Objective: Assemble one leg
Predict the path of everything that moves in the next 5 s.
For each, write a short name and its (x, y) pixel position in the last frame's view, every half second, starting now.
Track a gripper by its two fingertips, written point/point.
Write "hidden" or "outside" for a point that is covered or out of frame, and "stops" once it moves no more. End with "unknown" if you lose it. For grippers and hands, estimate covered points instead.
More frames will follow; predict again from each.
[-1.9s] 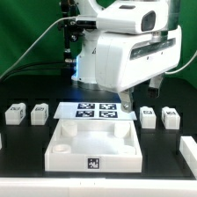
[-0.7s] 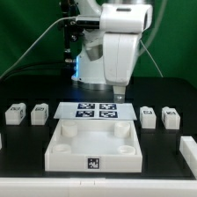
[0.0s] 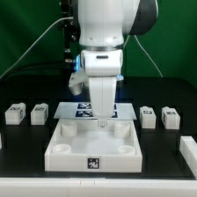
white square tabletop: (95, 145) (94, 146) (94, 147) (94, 147) (106, 152) (130, 159) (141, 161) stops
gripper: (103, 126)/(102, 114) (95, 136)/(96, 124) (95, 131)/(96, 129) (95, 130)/(95, 129) (105, 134)/(105, 133) (128, 143)/(128, 141) (136, 144)/(135, 142) (135, 144)/(135, 142) (136, 150)/(133, 137) (136, 151)/(133, 136) (145, 131)/(147, 119)

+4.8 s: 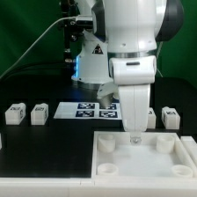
white table leg: (171, 118) (171, 118) (171, 118) (171, 118) (171, 118) (171, 118) (171, 118) (171, 118) (173, 117) (174, 117) (174, 108)
gripper: (136, 145)/(134, 131) (162, 118)/(176, 110) (170, 115)/(195, 108) (168, 115)/outside (170, 113)/outside (165, 113)/(195, 112) (167, 116)/(195, 115) (165, 119)/(192, 118) (169, 119)/(186, 119) (171, 119)/(184, 119) (171, 119)/(183, 118)

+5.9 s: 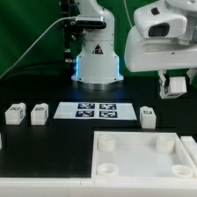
white square tabletop: (142, 161) (142, 161) (142, 161) (142, 161) (142, 161) (142, 161) (141, 160) (146, 160) stops
white table leg: (173, 88) (163, 74) (157, 82) (173, 101) (181, 123) (184, 142) (184, 149) (188, 149) (184, 148) stops
gripper: (169, 85)/(183, 84) (155, 65)/(172, 63) (147, 70)/(164, 69) (165, 86)/(184, 84) (170, 114)/(189, 112) (175, 129)/(195, 126) (175, 135)/(195, 133) (179, 136)/outside (170, 138)/outside (166, 138)/outside (166, 139)/outside

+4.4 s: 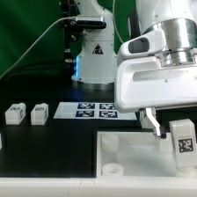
white table leg: (184, 148) (184, 148) (185, 148) (185, 148) (185, 148) (187, 148) (188, 149) (190, 149) (190, 149) (191, 149) (189, 149)
gripper: (166, 138)/outside (166, 138)/outside (163, 129)/outside (170, 133)/outside (171, 139)/outside (179, 137)/outside (178, 136)/outside (187, 134)/outside (185, 130)/outside (176, 130)/outside (171, 143)/outside

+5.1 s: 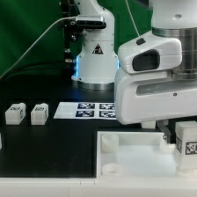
gripper: (175, 143)/outside (179, 142)/outside (178, 138)/(195, 144) (183, 137)/(192, 147) (190, 138)/(193, 148) (190, 126)/outside (183, 125)/outside (170, 139)/outside (168, 145)/outside (180, 143)/outside (185, 142)/(195, 152)

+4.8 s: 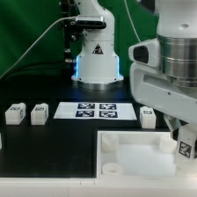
gripper: (182, 142)/outside (193, 143)/(195, 152) (190, 138)/outside (177, 138)/outside (165, 145)/outside (175, 147)/(195, 148) (180, 145)/outside (188, 144)/(194, 153) (188, 142)/(194, 156) (176, 142)/outside (167, 145)/outside

